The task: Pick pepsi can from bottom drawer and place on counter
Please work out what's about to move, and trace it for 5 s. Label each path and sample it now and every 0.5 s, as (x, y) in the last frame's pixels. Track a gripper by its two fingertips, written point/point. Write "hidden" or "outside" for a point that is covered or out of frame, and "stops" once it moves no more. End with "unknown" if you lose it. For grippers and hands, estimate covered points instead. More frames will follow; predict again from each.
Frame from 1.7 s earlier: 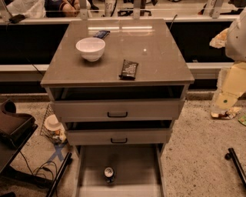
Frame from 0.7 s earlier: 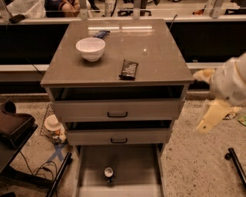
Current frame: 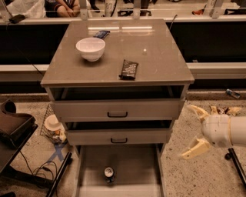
robot gripper: (187, 107)/(180, 157) (189, 109)/(181, 160) (187, 110)/(180, 162) (172, 125)/(163, 173) (162, 134)/(154, 179) (155, 140)/(150, 183) (148, 147)/(146, 187) (138, 149)/(136, 188) (126, 151)/(125, 187) (116, 152)/(116, 186) (111, 154)/(112, 187)

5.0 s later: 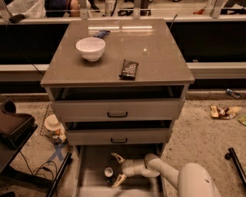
blue pepsi can: (110, 175) (110, 175) (109, 175) (109, 175) (108, 176) (116, 174) (123, 172) (135, 165) (144, 157) (155, 142) (174, 117)
robot gripper: (111, 154)/(112, 187) (105, 161)/(107, 186) (102, 166)/(104, 184) (102, 169)/(103, 182) (102, 170)/(103, 182) (109, 168)/(109, 180) (116, 165)/(116, 179) (128, 156)/(127, 170) (137, 146)/(134, 160) (149, 130)/(145, 143) (168, 104)/(163, 116)

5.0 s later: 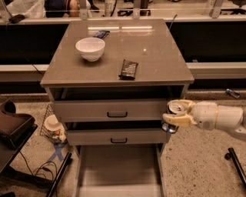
blue pepsi can: (174, 117) (184, 92) (194, 67) (183, 60) (173, 54) (160, 49) (155, 39) (158, 27) (160, 25) (159, 27) (156, 31)
robot gripper: (168, 104)/(163, 116) (179, 77)/(173, 89) (190, 50)/(182, 63) (179, 45)/(172, 56) (168, 39)/(162, 50) (155, 35)/(150, 44) (151, 25)/(145, 33) (154, 12)/(149, 20) (156, 12)/(151, 19) (155, 15)/(149, 21) (152, 18)/(146, 25)

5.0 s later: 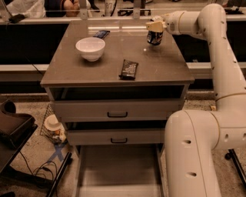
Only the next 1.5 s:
robot gripper: (152, 18)/(146, 25) (150, 20)/(145, 27) (149, 21)/(143, 28) (149, 22)/(143, 28)

